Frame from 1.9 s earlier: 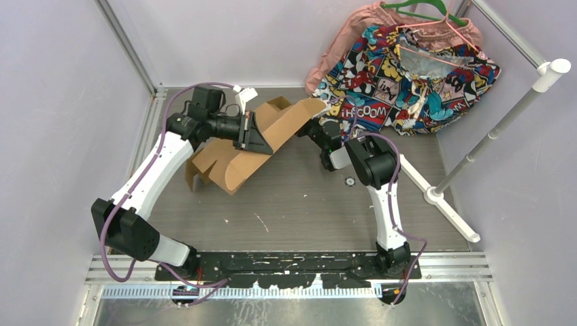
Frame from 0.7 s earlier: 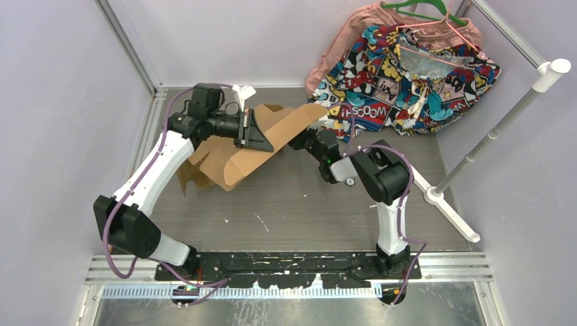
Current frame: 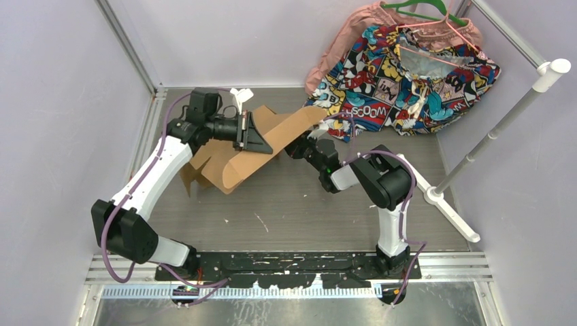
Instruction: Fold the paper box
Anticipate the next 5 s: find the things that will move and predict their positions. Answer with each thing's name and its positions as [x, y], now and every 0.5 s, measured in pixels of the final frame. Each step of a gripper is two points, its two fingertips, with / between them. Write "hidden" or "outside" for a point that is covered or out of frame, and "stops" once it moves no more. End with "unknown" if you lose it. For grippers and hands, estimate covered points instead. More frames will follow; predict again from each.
brown cardboard box: [246, 149] [243, 150] [243, 150] [244, 149] [246, 148] [248, 146] [249, 145] [249, 145] [250, 144] [252, 141] [254, 139]
robot's left gripper: [272, 150]/[272, 150] [272, 148]/[273, 148] [272, 148]/[273, 148] [272, 148]/[273, 148] [274, 147]/[274, 147] [275, 144]/[275, 144] [274, 141]/[275, 140] stops
robot's right gripper: [280, 141]/[281, 140] [266, 148]/[271, 147] [280, 151]/[285, 151] [305, 124]/[310, 125] [295, 100]/[300, 103] [289, 97]/[292, 99] [286, 121]/[288, 123] [284, 132]/[286, 133] [277, 128]/[280, 128] [273, 129]/[277, 126] [267, 126]/[272, 121]

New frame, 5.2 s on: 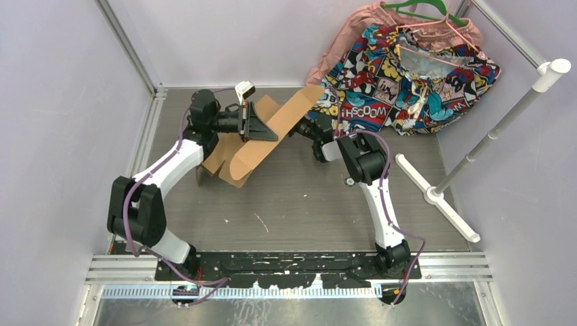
brown cardboard box: [255, 138] [259, 133] [258, 131] [257, 139] [257, 146] [257, 152] [263, 154] [268, 155] [273, 158] [268, 155] [259, 142]
robot's left gripper: [279, 139]/[278, 138] [276, 132]/[276, 131] [274, 132]/[273, 131] [274, 134]/[273, 133] [265, 146]/[266, 145] [263, 143]/[264, 142] [267, 140]/[268, 139] [275, 130]/[275, 129] [278, 134]/[279, 134] [265, 125]/[265, 125] [250, 98]/[250, 97]
robot's right gripper: [266, 125]/[271, 120] [266, 122]/[272, 118] [268, 126]/[274, 122] [274, 132]/[281, 128] [295, 140]/[304, 129] [326, 136]/[340, 138] [313, 130]/[324, 134] [303, 126]/[314, 128] [306, 148]/[317, 151] [305, 146]/[316, 148] [303, 142]/[314, 144]

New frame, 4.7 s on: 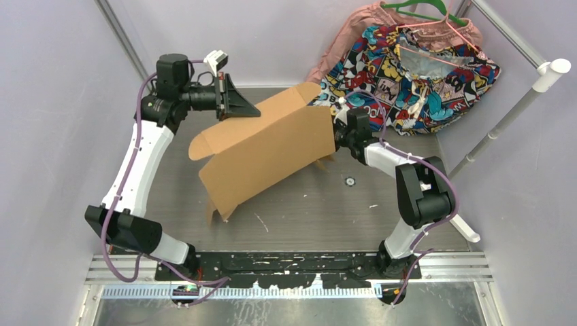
brown cardboard box: [263, 148] [254, 136] [253, 142] [253, 147] [254, 148] [258, 149] [263, 151] [267, 153] [264, 151] [263, 150] [273, 161]
robot's left gripper: [260, 113]/[260, 112] [242, 92]/[242, 90] [228, 86]/[228, 85] [227, 87]/[227, 86] [229, 84]/[230, 83] [248, 93]/[249, 93] [254, 110]/[255, 110] [251, 97]/[252, 97] [244, 94]/[245, 94] [253, 85]/[254, 86] [279, 110]/[280, 110]
robot's right gripper: [304, 141]/[314, 144] [302, 139]/[313, 142] [298, 135]/[308, 137] [297, 139]/[308, 141] [307, 148]/[319, 152] [322, 145]/[337, 149] [329, 157]/[343, 162] [328, 157]/[344, 165] [333, 149]/[349, 158] [332, 144]/[347, 152] [331, 148]/[342, 154]

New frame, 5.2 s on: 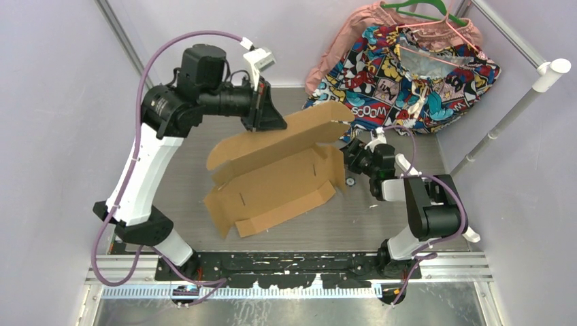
brown cardboard box: [277, 169] [283, 184] [287, 193] [287, 196] [285, 198] [284, 200] [287, 199] [286, 200] [282, 203] [280, 204] [280, 196]
robot's left gripper: [287, 124]/[288, 125] [302, 152]/[304, 154] [313, 177]/[314, 179] [319, 186]/[320, 188] [320, 186]/[321, 188] [319, 186]/[320, 187] [319, 187]/[320, 188] [319, 187]/[320, 189] [319, 188]/[320, 190] stops
robot's right gripper: [331, 153]/[343, 158] [334, 151]/[346, 156] [344, 157]/[357, 162] [339, 163]/[351, 168] [330, 163]/[339, 165] [332, 159]/[343, 160] [339, 168]/[351, 169] [334, 175]/[345, 175] [325, 182]/[337, 181] [326, 181]/[337, 179] [318, 189]/[330, 187]

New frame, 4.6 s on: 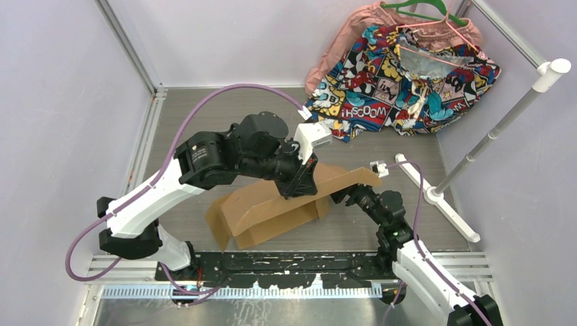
brown cardboard box: [279, 204] [280, 194] [277, 190] [272, 187] [269, 189] [264, 184] [256, 176] [247, 167] [240, 156] [235, 147] [230, 146]
robot's left gripper: [317, 190]/[318, 192] [316, 192]/[317, 193] [316, 193]/[317, 195] [311, 192]/[312, 194] [307, 189]/[309, 191] [295, 171]/[296, 172] [279, 153]/[280, 153] [267, 139]/[267, 139] [259, 127]/[259, 126] [257, 117]/[256, 116] [256, 118]/[254, 116]
robot's right gripper: [325, 182]/[336, 180] [316, 191]/[328, 188] [310, 186]/[324, 180] [303, 177]/[318, 169] [293, 176]/[306, 167] [284, 169]/[296, 160] [276, 162]/[287, 153] [267, 157]/[277, 147] [260, 148]/[270, 139] [255, 138]/[261, 132] [253, 132]/[254, 131]

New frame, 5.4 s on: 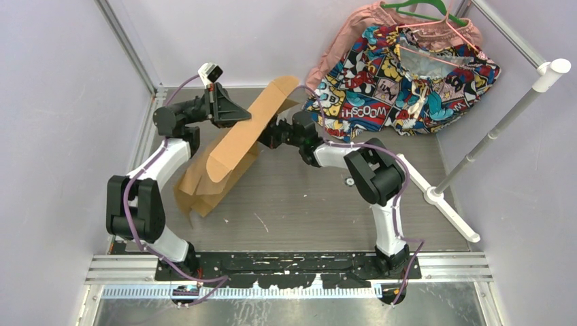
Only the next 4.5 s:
brown cardboard box: [231, 152] [243, 168] [248, 182] [253, 189] [252, 190] [254, 193] [255, 195] [255, 195] [253, 194] [252, 192]
robot's left gripper: [254, 116]/[252, 115] [252, 119]/[250, 117] [261, 132]/[261, 131] [265, 147]/[266, 145] [265, 135]/[267, 125] [246, 116]/[250, 109] [268, 156]/[271, 157] [274, 174]/[277, 174] [259, 163]/[263, 164] [230, 131]/[234, 131]
robot's right gripper: [254, 137]/[254, 137] [274, 157]/[274, 157] [297, 171]/[297, 171] [306, 179]/[306, 178] [303, 178]/[303, 178] stops

